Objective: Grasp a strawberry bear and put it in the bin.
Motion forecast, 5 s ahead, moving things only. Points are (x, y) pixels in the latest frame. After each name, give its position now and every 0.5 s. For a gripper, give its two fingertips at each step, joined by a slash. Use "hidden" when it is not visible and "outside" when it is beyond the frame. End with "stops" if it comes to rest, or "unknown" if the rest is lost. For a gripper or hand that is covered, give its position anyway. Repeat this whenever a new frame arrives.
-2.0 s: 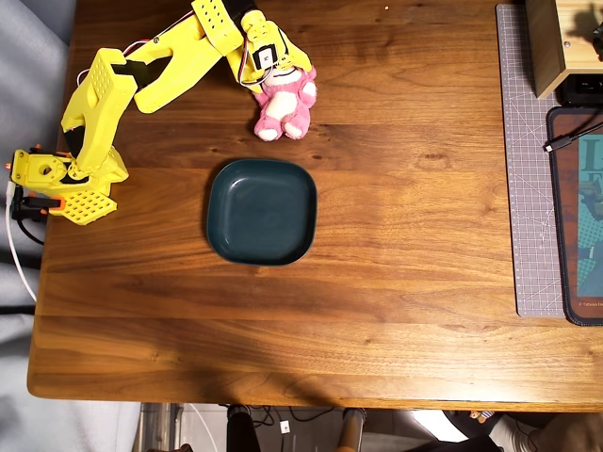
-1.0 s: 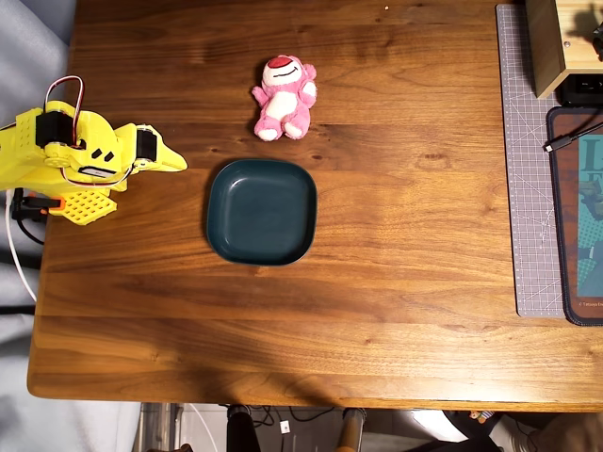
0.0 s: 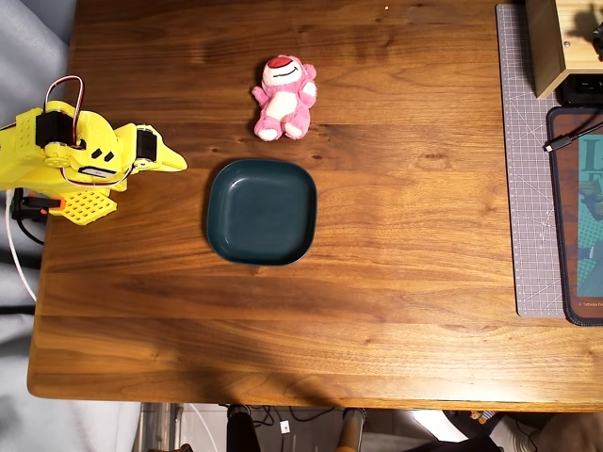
pink plush bear: (285, 99) (285, 99) (285, 99) (285, 99) (285, 99) (285, 99) (285, 99) (285, 99) (285, 100) (291, 100) (295, 107)
yellow robot gripper: (187, 167)/(183, 169) (187, 167)/(183, 169) (190, 160)/(185, 163) (215, 125)/(200, 133) (275, 86)/(236, 99) (314, 90)/(265, 102) (318, 99)/(265, 109) (312, 88)/(262, 102) (310, 89)/(262, 104) (310, 93)/(274, 103) (308, 104)/(284, 108)

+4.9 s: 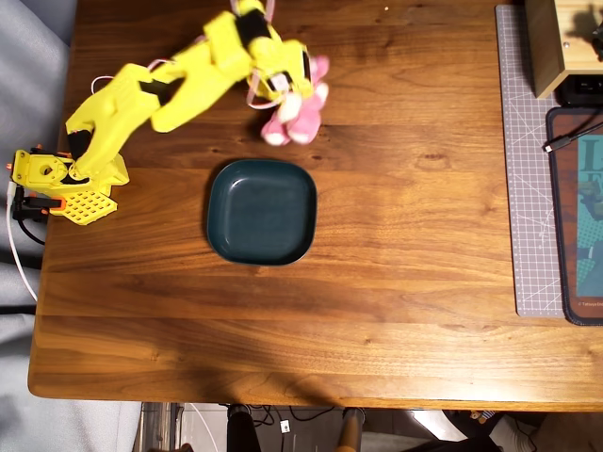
pink plush bear: (297, 99) (287, 141) (260, 166) (256, 192) (286, 229) (290, 228) (288, 223) stops
yellow robot gripper: (310, 95)/(285, 100) (299, 140)/(277, 140) (273, 165)/(253, 162) (270, 192)/(249, 189) (297, 208)/(253, 202) (255, 174)/(231, 173) (209, 154)/(199, 158) (193, 158)/(184, 163) (190, 167)/(184, 171) (188, 176)/(183, 179) (187, 180)/(183, 182)

